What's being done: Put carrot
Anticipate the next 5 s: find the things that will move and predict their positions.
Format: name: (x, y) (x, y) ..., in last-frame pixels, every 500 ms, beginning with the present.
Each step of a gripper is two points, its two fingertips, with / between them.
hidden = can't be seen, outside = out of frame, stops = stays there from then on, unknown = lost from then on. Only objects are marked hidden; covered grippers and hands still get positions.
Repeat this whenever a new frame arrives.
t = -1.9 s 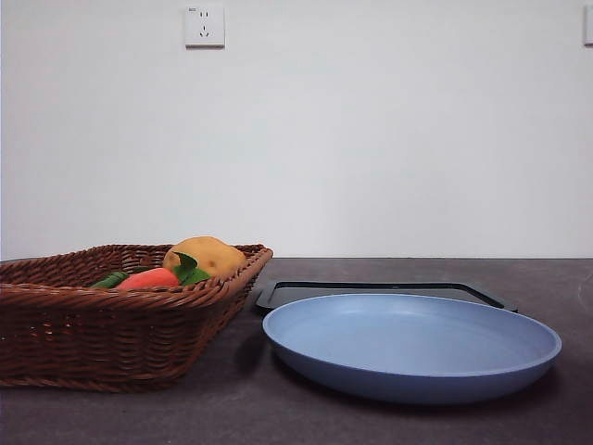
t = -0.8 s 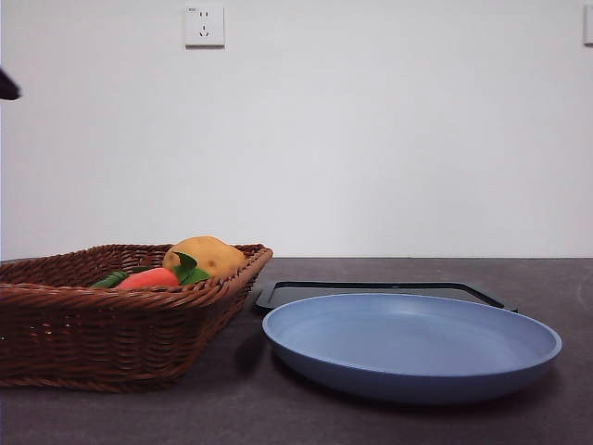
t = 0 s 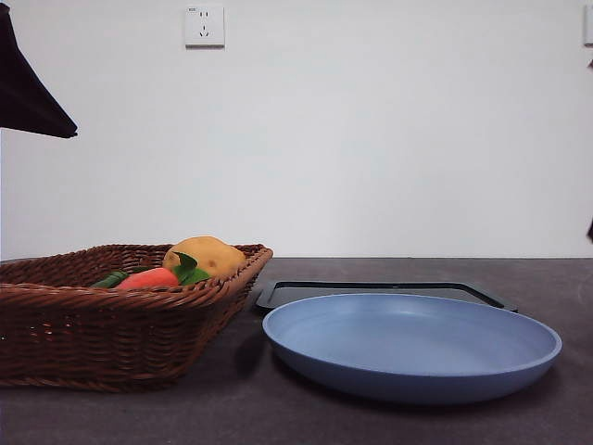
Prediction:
toy carrot with green leaves: (150, 282) (150, 282) (150, 282) (150, 282) (150, 282) (147, 280) (257, 87) (327, 201) (377, 109) (420, 231) (391, 264)
blue plate: (411, 346) (412, 344) (419, 318) (442, 258) (454, 227) (455, 226) (444, 237) (429, 269) (434, 283) (433, 285) (421, 288)
left gripper: (76, 130)/(72, 135) (89, 116)/(58, 150) (100, 117)/(65, 155) (124, 198)/(82, 214) (157, 276)/(110, 276) (155, 294)/(130, 289) (309, 67)/(269, 85) (396, 190)/(354, 208) (379, 43)/(352, 82) (373, 38)/(329, 83) (288, 35)/(243, 69)
right gripper: (588, 236)/(591, 250) (535, 323)/(576, 345) (529, 311)/(548, 325) (555, 255)/(567, 268) (572, 224)/(585, 239) (573, 222)/(586, 237) (565, 232)/(578, 247) (548, 248)/(562, 263) (558, 271)/(572, 286) (557, 275)/(571, 290) (536, 279)/(549, 293)

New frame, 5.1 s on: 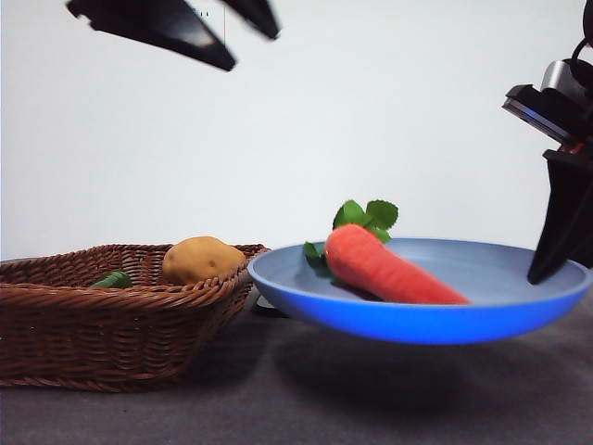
toy carrot with green leaves: (386, 265) (406, 247) (382, 220) (371, 252) (370, 268) stops
blue plate: (420, 288) (440, 268) (406, 236) (383, 263) (383, 282) stops
left gripper: (275, 34)/(232, 66) (292, 2)/(282, 32) (298, 7)/(277, 38) (297, 11)/(274, 42) (296, 11)/(274, 42) (276, 37)/(252, 55) (223, 56)/(213, 64) (165, 91)/(160, 95) outside outside outside
right gripper: (533, 280)/(546, 294) (547, 263)/(559, 276) (490, 236)/(498, 242) (456, 262)/(464, 266) (451, 272)/(469, 282) (470, 240)/(499, 254) (520, 118)/(564, 127) (555, 58)/(591, 65) (582, 66)/(591, 78) (577, 70)/(591, 83) (575, 70)/(591, 83)

